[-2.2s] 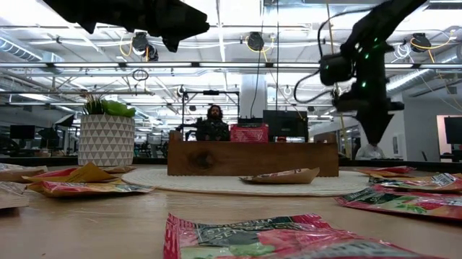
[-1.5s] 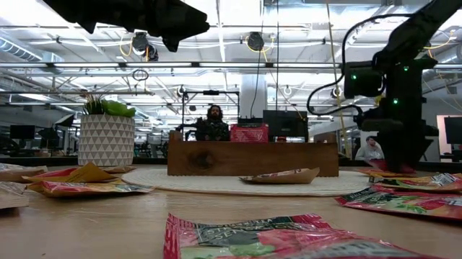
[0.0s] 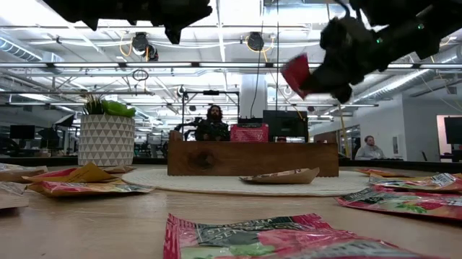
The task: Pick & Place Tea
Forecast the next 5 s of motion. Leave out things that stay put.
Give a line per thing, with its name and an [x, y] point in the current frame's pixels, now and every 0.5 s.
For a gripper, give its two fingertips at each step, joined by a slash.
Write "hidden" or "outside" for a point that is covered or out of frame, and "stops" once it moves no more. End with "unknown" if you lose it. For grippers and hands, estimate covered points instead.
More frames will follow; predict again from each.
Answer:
red tea packet: [297, 76] [278, 82] [274, 75] [272, 71] [272, 71] [272, 71] [269, 69] [264, 65] [258, 62] [239, 65] [232, 80]
robot's left gripper: [214, 7]/outside [218, 19]/[219, 10] [249, 43]/[253, 32] [268, 54]/[273, 44] [260, 65]/[266, 56] [262, 70]/[268, 61] [267, 66]/[272, 56] [270, 61]/[270, 60] [250, 55]/[250, 55] [231, 57]/[231, 57] [224, 73]/[224, 73]
robot's right gripper: [296, 86]/[296, 88] [275, 94]/[276, 94] [276, 86]/[278, 85] [276, 83]/[278, 82] [276, 83]/[278, 82] [276, 83]/[278, 82] [276, 83]/[277, 82] [271, 82]/[273, 81] [268, 75]/[270, 75] [264, 64]/[266, 64] [271, 40]/[272, 42]

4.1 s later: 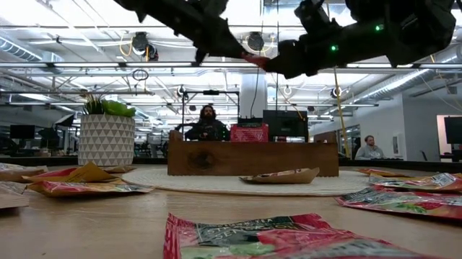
red tea packet: [257, 61] [234, 67] [235, 92] [239, 116] [241, 131] [247, 136] [250, 143] stops
robot's left gripper: [243, 56]/[243, 56] [226, 61]/[226, 61] [226, 86]/[226, 86] [238, 112]/[238, 112] [241, 125]/[241, 125] [247, 122]/[246, 123] [247, 119]/[245, 122] [249, 102]/[249, 102] [256, 132]/[256, 132] [254, 126]/[250, 132] [249, 127]/[243, 137]
robot's right gripper: [265, 74]/[268, 74] [266, 54]/[268, 55] [272, 44]/[273, 46] [273, 48]/[274, 50] [273, 50]/[274, 51] [273, 52]/[274, 54] stops

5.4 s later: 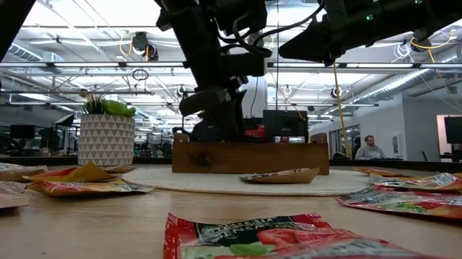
robot's left gripper: [244, 135]/[240, 142] [241, 140]/[240, 140] [235, 130]/[235, 131] [236, 128]/[236, 130] [237, 126]/[237, 128] [242, 81]/[242, 81] [208, 54]/[208, 53] [204, 60]/[204, 59] stops
robot's right gripper: [277, 53]/[278, 55] [277, 53]/[278, 55] [277, 53]/[278, 55] [277, 54]/[278, 56] [277, 54]/[278, 56] [280, 64]/[281, 66] [279, 112]/[281, 113] [264, 138]/[272, 139] [267, 165]/[277, 166] [293, 169]/[302, 167] [293, 168]/[297, 167]

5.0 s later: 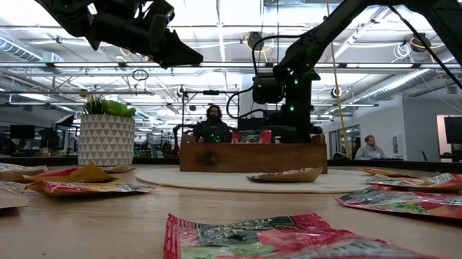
red tea packet: hidden hidden hidden hidden hidden [255, 119] [240, 90] [239, 75] [238, 73] [236, 74] [230, 77]
robot's left gripper: [204, 59]/[204, 58] [204, 59]/[204, 58] [204, 59]/[204, 58] [204, 59]/[204, 58] [204, 59]/[205, 58] [206, 52]/[206, 50] [207, 57]/[209, 54] [231, 63]/[240, 49] [232, 71]/[242, 58] [237, 70]/[240, 65] [222, 64]/[222, 64]
robot's right gripper: [293, 168]/[297, 167] [288, 163]/[288, 163] [273, 159]/[279, 159] [282, 173]/[287, 171] [283, 169]/[283, 169] [263, 111]/[263, 111] [248, 97]/[248, 97] [246, 90]/[246, 90] [245, 89]/[245, 89] [245, 89]/[245, 89] [255, 85]/[259, 81]

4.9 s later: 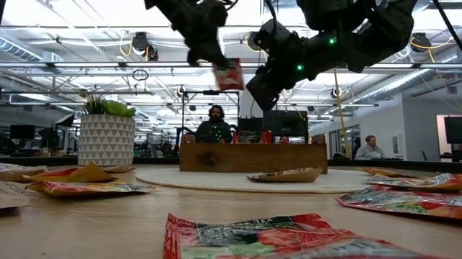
red tea packet: [228, 75] [237, 87] [245, 123] [248, 137] [249, 145] [249, 145] [249, 145] [248, 145] stops
robot's left gripper: [225, 66]/[225, 66] [236, 72]/[236, 72] [246, 118]/[246, 118] [247, 124]/[247, 124] [247, 124]/[246, 125] [241, 91]/[241, 92] [247, 145]/[247, 145] [244, 155]/[244, 155] [249, 162]/[249, 162] [249, 160]/[248, 161] [256, 127]/[256, 127]
robot's right gripper: [248, 88]/[251, 86] [279, 51]/[283, 49] [298, 59]/[302, 58] [298, 60]/[302, 59] [298, 60]/[302, 59] [300, 62]/[304, 61] stops

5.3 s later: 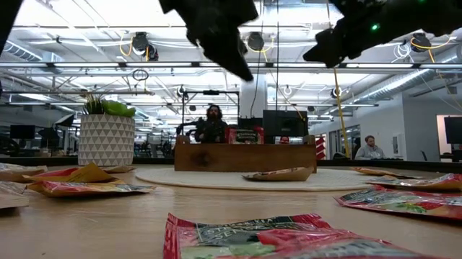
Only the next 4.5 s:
red tea packet: hidden hidden hidden hidden hidden hidden hidden hidden [388, 133] [298, 127]
robot's left gripper: [252, 76]/[252, 76] [214, 21]/[214, 21] [208, 19]/[207, 17] stops
robot's right gripper: [303, 58]/[306, 57] [326, 16]/[329, 17] outside outside/[280, 4] outside outside outside outside [365, 116]/[365, 116] [285, 130]/[286, 130]

